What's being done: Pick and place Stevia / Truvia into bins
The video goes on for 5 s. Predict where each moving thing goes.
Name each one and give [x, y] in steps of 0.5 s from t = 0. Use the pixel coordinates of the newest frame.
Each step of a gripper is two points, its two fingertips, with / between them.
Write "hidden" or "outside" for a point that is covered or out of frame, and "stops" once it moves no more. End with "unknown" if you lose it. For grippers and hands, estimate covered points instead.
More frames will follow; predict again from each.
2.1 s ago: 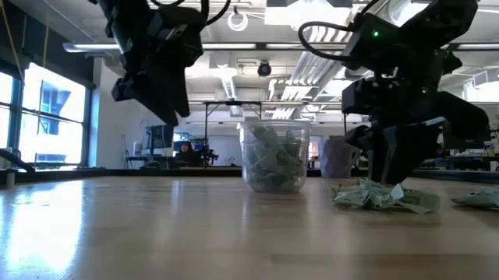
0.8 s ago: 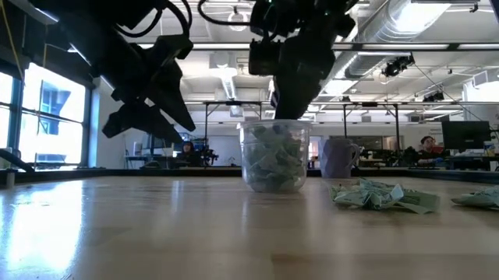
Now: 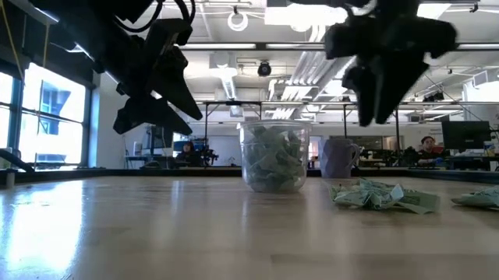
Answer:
green sweetener packet: [379, 188] [379, 188] [380, 187] [315, 124] [285, 109] [279, 125] [275, 135] stops
green sweetener packet: [391, 191] [391, 191] [391, 191] [391, 191] [391, 191] [391, 191] [391, 191] [391, 191] [388, 190] [368, 178] [324, 146]
robot's left gripper: [190, 134]/[202, 117] [192, 131]/[204, 113] [191, 132]/[203, 113] [192, 124]/[203, 104] [193, 116]/[204, 95] [194, 114]/[205, 94] [201, 106]/[212, 84] [197, 85]/[208, 57] [195, 86]/[205, 58] [192, 91]/[202, 65] [189, 97]/[200, 73]
robot's right gripper: [378, 123]/[363, 127] [389, 185]/[375, 184] [375, 195]/[370, 194] [347, 119]/[347, 119] [283, 133]/[283, 134] [280, 117]/[281, 121] [347, 87]/[329, 94] [397, 149]/[375, 153] [402, 198]/[380, 194] [365, 197]/[363, 196] [307, 96]/[307, 97]

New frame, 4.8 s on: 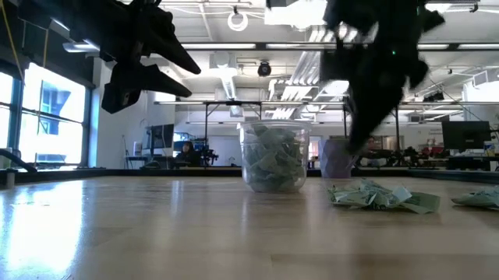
green sweetener packet: [349, 153] [287, 135] [275, 132] [275, 133] stops
green sweetener packet: [489, 193] [489, 193] [489, 193] [489, 193] [489, 193] [489, 193] [489, 192] [486, 191] [409, 157] [275, 97] [273, 132]
robot's right gripper: [354, 156]/[354, 156] [281, 119]/[281, 119] [282, 130]/[282, 133] [373, 116]/[354, 124] outside/[477, 157] outside/[477, 187] outside/[464, 188] outside/[471, 206] [407, 166]/[406, 166] [270, 97]/[269, 97] [270, 139]/[270, 139]

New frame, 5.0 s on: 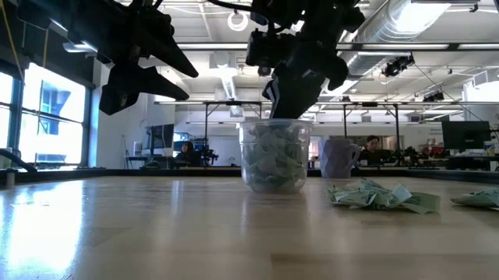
green sweetener packet: [479, 201] [479, 201] [479, 201] [479, 201] [479, 201] [479, 201] [479, 201] [479, 201] [473, 199] [458, 196] [389, 152]
robot's left gripper: [187, 99]/[197, 73] [187, 99]/[198, 74] [188, 98]/[199, 74] [188, 98]/[199, 73] [188, 98]/[199, 73] [186, 93]/[197, 66] [202, 67]/[210, 35] [205, 70]/[214, 40] [203, 72]/[213, 43] stops
robot's right gripper: [270, 139]/[270, 139] [271, 137]/[269, 138] [262, 109]/[255, 112] [285, 81]/[272, 87] [421, 125]/[381, 130] [413, 143]/[375, 142] [444, 150]/[398, 151] outside/[454, 172] outside/[456, 183] [487, 211]/[436, 210] [401, 181]/[399, 181]

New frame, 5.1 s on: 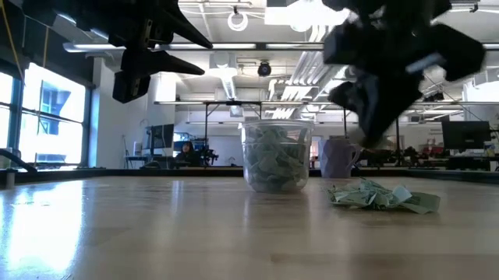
green sweetener packet: [267, 130] [268, 131] [268, 135] [268, 135] [268, 135] [268, 135] [268, 135] [268, 136] [268, 137] [270, 138] [277, 137]
green sweetener packet: [372, 142] [279, 112] [276, 131] [274, 128] [274, 128] [274, 128] [274, 129] [274, 131] [274, 134] [276, 135] [283, 133]
green sweetener packet: [373, 191] [373, 191] [373, 191] [373, 191] [373, 191] [374, 190] [371, 185] [340, 166] [309, 146] [284, 128] [285, 116]
robot's right gripper: [368, 152]/[367, 152] [269, 116]/[268, 116] [274, 134]/[272, 135] [312, 88]/[298, 95] [379, 154]/[362, 160] [374, 188]/[366, 188] [392, 208]/[388, 205] [367, 181]/[367, 181] [289, 94]/[289, 94] [277, 142]/[277, 143] [301, 99]/[299, 105]

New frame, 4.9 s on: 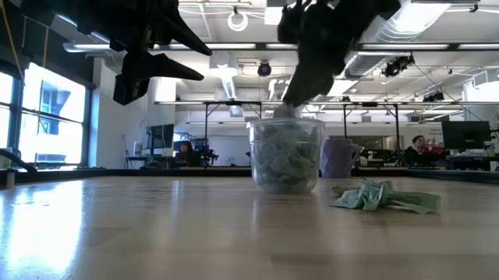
green sweetener packet: [352, 191] [352, 191] [346, 191] [329, 168] [316, 103] [296, 109] [291, 112] stops
green sweetener packet: [413, 201] [413, 201] [413, 201] [413, 201] [413, 201] [413, 201] [413, 201] [413, 201] [413, 201] [412, 201] [394, 196]
robot's left gripper: [202, 79]/[212, 51] [201, 79]/[211, 52] [199, 82]/[210, 56] [199, 82]/[210, 56] [199, 82]/[210, 55] [199, 82]/[210, 55] [199, 82]/[210, 55] [199, 82]/[210, 55] [205, 63]/[213, 31] stops
robot's right gripper: [286, 105]/[286, 111] [376, 154]/[361, 159] [362, 197]/[351, 193] [365, 198]/[364, 198] [321, 91]/[321, 91] [305, 135]/[305, 135] [304, 105]/[303, 108] [408, 135]/[384, 141] [459, 148]/[442, 162] [393, 165]/[382, 172] [385, 211]/[381, 209]

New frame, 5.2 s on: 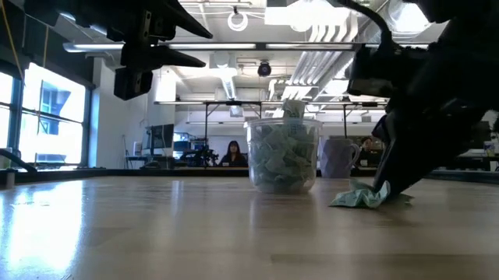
green sweetener packet: [292, 124] [291, 125] [293, 129] [297, 132] stops
green sweetener packet: [293, 112] [294, 113] [295, 118] [297, 127] stops
green sweetener packet: [383, 194] [315, 103] [294, 115] [295, 116] [287, 121] stops
green sweetener packet: [361, 198] [361, 198] [361, 198] [361, 198] [361, 198] [361, 198] [359, 198] [356, 197] [345, 149] [315, 94] [287, 116]
robot's left gripper: [203, 66]/[211, 34] [203, 66]/[212, 34] [204, 67]/[213, 37] [205, 67]/[213, 37] [206, 65]/[214, 34] [207, 61]/[215, 29] [204, 58]/[212, 24] stops
robot's right gripper: [378, 207]/[377, 206] [309, 101]/[309, 102] [275, 112]/[276, 113] [298, 119]/[299, 124] [351, 96]/[344, 103] [394, 149]/[381, 156] [358, 182]/[353, 187] [365, 223]/[359, 214] [390, 185]/[389, 185] [296, 98]/[296, 99] [290, 107]/[292, 114]

